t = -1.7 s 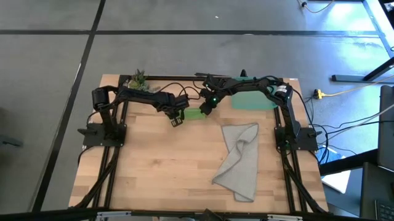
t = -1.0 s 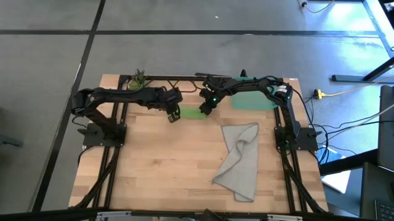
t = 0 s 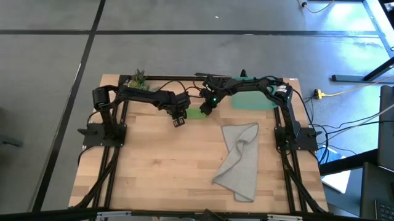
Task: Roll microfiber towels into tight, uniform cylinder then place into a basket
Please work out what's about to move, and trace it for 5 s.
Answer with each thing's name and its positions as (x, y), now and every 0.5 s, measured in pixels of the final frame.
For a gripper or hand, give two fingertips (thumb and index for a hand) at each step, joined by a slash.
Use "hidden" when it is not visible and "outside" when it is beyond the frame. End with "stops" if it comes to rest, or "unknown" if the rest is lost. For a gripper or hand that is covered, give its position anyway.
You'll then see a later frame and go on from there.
robot's right gripper: (202, 112)/(202, 112) (201, 113)/(202, 112) (201, 112)/(202, 110) (204, 103)/(206, 101) (213, 96)/(215, 93) (205, 112)/(206, 108) (202, 120)/(203, 116) (202, 123)/(202, 119) (199, 123)/(199, 115) stops

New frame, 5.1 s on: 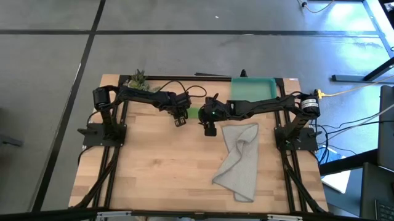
green microfiber towel: (190, 113) (190, 117) (190, 121) stops
robot's left gripper: (180, 112)/(181, 115) (179, 116)/(180, 119) (176, 124)/(177, 127) (176, 123)/(177, 126) (176, 123)/(177, 126) (176, 123)/(177, 126) stops
robot's right gripper: (199, 123)/(199, 113) (199, 123)/(199, 113) (198, 128)/(198, 118) (197, 126)/(197, 117) (195, 124)/(195, 115) (195, 127)/(195, 118) stops

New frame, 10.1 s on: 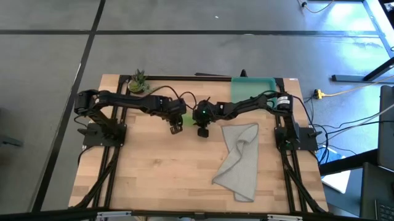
green microfiber towel: (190, 120) (194, 113) (201, 104) (219, 97) (241, 92) (251, 92) (252, 96) stops
robot's left gripper: (179, 117)/(180, 120) (173, 112)/(174, 115) (171, 112)/(173, 115) (171, 111)/(173, 115) (172, 111)/(174, 114) (175, 110)/(176, 114) (175, 110)/(176, 114) (176, 110)/(177, 113) (179, 109)/(180, 112) stops
robot's right gripper: (195, 125)/(195, 124) (199, 117)/(199, 116) (209, 108)/(209, 107) (226, 98)/(226, 97) (248, 96)/(249, 95) (257, 94)/(257, 94) (259, 97)/(259, 96) (258, 100)/(258, 99) (259, 103)/(258, 102) (260, 103)/(259, 101) (259, 104)/(258, 98)

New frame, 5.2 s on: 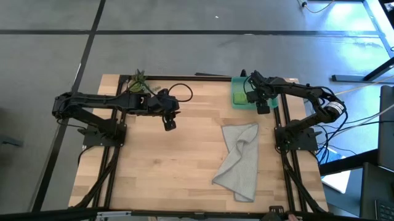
human hand: (288, 220)/(291, 215) (288, 219)/(292, 214) (288, 217)/(293, 210) (285, 214)/(290, 205) (282, 213)/(288, 206) (285, 215)/(291, 208) (287, 215)/(293, 209) outside outside outside outside
robot's left gripper: (179, 108)/(180, 112) (179, 108)/(180, 112) (179, 108)/(180, 112) (179, 108)/(180, 112) (180, 108)/(181, 111) (180, 108)/(181, 111) (185, 109)/(186, 112) (205, 116)/(205, 119) (222, 119)/(222, 122) (226, 127)/(226, 130) (220, 126)/(219, 128)
robot's right gripper: (258, 104)/(257, 97) (260, 103)/(259, 96) (262, 99)/(261, 91) (252, 90)/(254, 83) (253, 97)/(254, 90) (252, 93)/(254, 86) (251, 84)/(254, 77) (247, 102)/(250, 93) (249, 108)/(252, 99) (252, 111)/(254, 102) (252, 111)/(254, 102)

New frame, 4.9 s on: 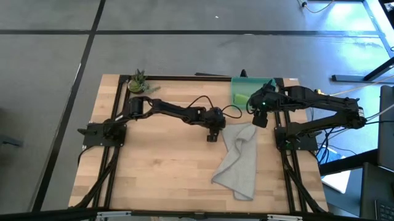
gray microfiber towel: (238, 160) (231, 155) (223, 149) (215, 144) (215, 142) (215, 142) (215, 142) (215, 142) (216, 141) (218, 140) (220, 138)
robot's left gripper: (222, 126)/(222, 129) (208, 126)/(208, 129) (188, 118)/(188, 121) (190, 112)/(190, 115) (179, 120)/(180, 123) (175, 129)/(176, 133) (175, 130)/(176, 133) (176, 130)/(177, 133) (176, 130)/(177, 133) (181, 126)/(182, 129) (191, 125)/(192, 127)
robot's right gripper: (252, 111)/(254, 102) (251, 112)/(254, 103) (251, 112)/(254, 103) (251, 113)/(253, 104) (227, 130)/(226, 120) (209, 156)/(204, 147) (208, 165)/(202, 158) (203, 166)/(199, 159) (205, 155)/(205, 154) (227, 139)/(227, 139) (246, 137)/(246, 137)

